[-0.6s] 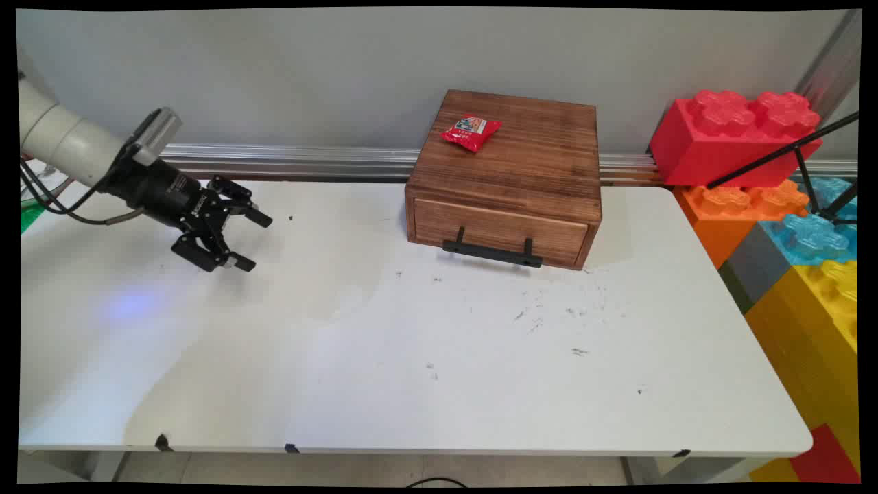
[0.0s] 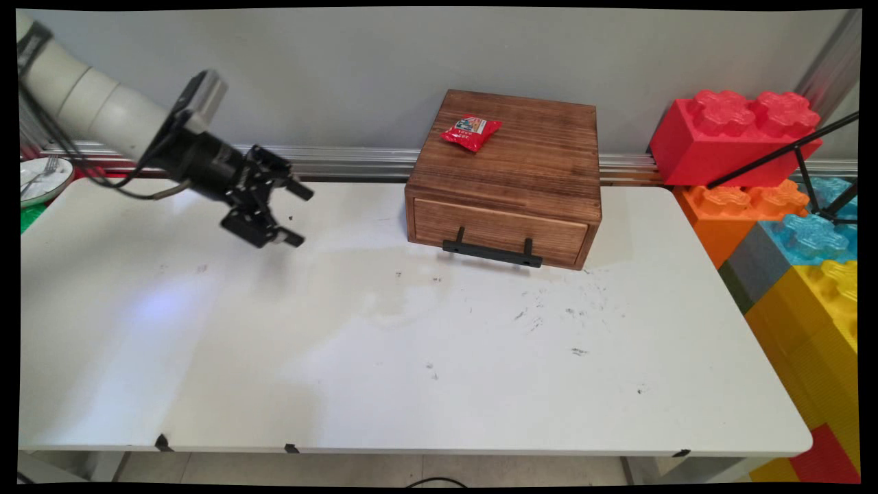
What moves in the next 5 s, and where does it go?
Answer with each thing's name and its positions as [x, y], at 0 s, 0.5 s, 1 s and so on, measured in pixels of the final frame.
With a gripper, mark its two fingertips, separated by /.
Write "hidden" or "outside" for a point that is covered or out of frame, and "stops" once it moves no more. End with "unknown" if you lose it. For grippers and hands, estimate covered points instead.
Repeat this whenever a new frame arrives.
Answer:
wooden drawer with black handle: [505, 189] [505, 189] [505, 189] [505, 189] [505, 189] [505, 189] [504, 191] [504, 197] [502, 206] [501, 216] [499, 226]
black robot gripper: [310, 195]/[302, 242] [366, 197]/[358, 245] [421, 200]/[414, 249] [466, 210]/[458, 258] [483, 230]/[474, 276] [491, 243]/[481, 288] [494, 252]/[484, 297] [494, 263]/[484, 310] [488, 276]/[478, 326] [481, 290]/[469, 342] [475, 303]/[463, 357]

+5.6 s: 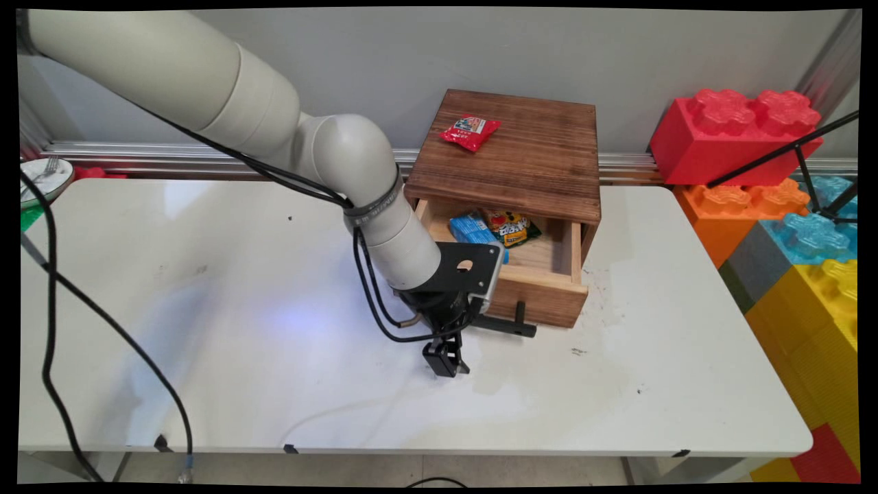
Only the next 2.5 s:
wooden drawer with black handle: [498, 237] [497, 244] [495, 250] [494, 257] [492, 269] [489, 282]
blue snack packet: [479, 239] [477, 245] [476, 252] [474, 259] [472, 270] [470, 283]
green and yellow snack bag: [512, 228] [511, 233] [510, 239] [509, 245] [507, 256] [504, 268]
black robot gripper: [479, 317]/[466, 370] [473, 325]/[461, 381] [468, 334]/[455, 391] [462, 343]/[450, 402] [458, 359]/[446, 420] [453, 377]/[440, 440]

